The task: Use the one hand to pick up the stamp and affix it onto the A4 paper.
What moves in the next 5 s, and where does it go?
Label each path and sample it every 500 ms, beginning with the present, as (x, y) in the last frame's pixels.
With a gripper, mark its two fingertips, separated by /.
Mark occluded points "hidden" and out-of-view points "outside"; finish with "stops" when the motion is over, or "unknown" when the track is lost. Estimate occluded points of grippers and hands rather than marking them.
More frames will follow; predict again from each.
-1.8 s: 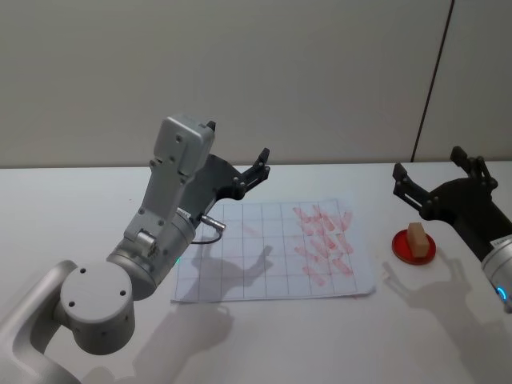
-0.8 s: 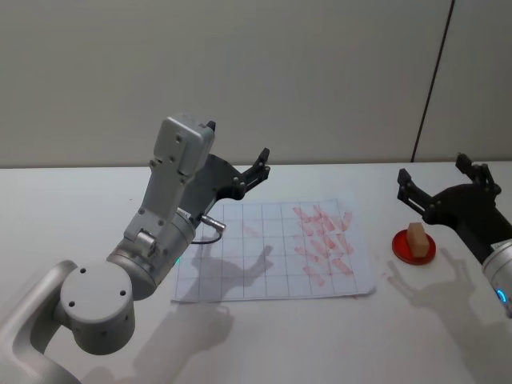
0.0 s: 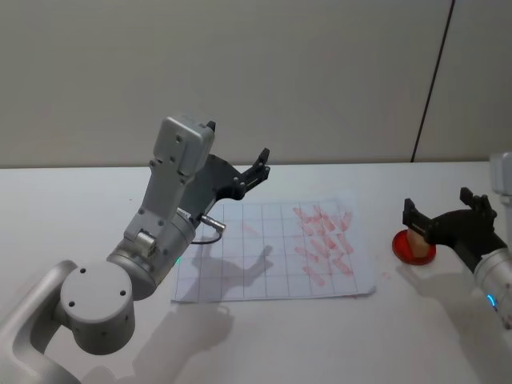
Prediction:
wooden stamp: (418, 240) (418, 240) (418, 240) (417, 240) (416, 239) (417, 238) (418, 237) (419, 237) (421, 234) (414, 196) (383, 190)
robot's right gripper: (407, 206)/(459, 195) (401, 222)/(451, 212) (399, 235)/(442, 227) (403, 238)/(424, 234) (408, 238)/(418, 236) (411, 234)/(422, 232) (412, 236)/(422, 235) (410, 240)/(421, 240) (411, 235)/(422, 234) (404, 195)/(415, 193) (374, 189)/(385, 185)

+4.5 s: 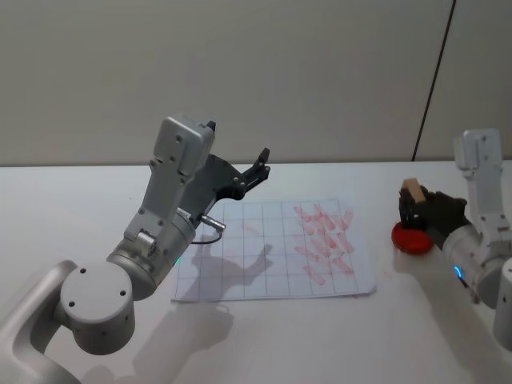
wooden stamp: (414, 196) (383, 190) (358, 210) (348, 221) (350, 226) (350, 230) (349, 230) (349, 230) (350, 229) (352, 225) (364, 184)
robot's right gripper: (404, 195)/(415, 193) (374, 189)/(385, 185) (351, 209)/(361, 206) (341, 220)/(351, 217) (344, 226)/(354, 222) (344, 232)/(354, 228) (342, 234)/(352, 230) (342, 233)/(352, 230) (343, 233)/(353, 230) (345, 225)/(355, 222) (355, 184)/(365, 181)

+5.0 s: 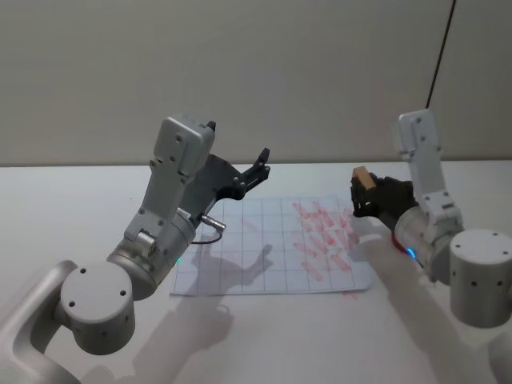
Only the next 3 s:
wooden stamp: (364, 184) (401, 181) (411, 200) (420, 220) (426, 232) stops
robot's right gripper: (355, 184)/(365, 181) (392, 181)/(403, 178) (415, 203)/(426, 201) (416, 226)/(427, 223) (411, 227)/(432, 222) (400, 205)/(443, 194) (413, 173)/(465, 160)

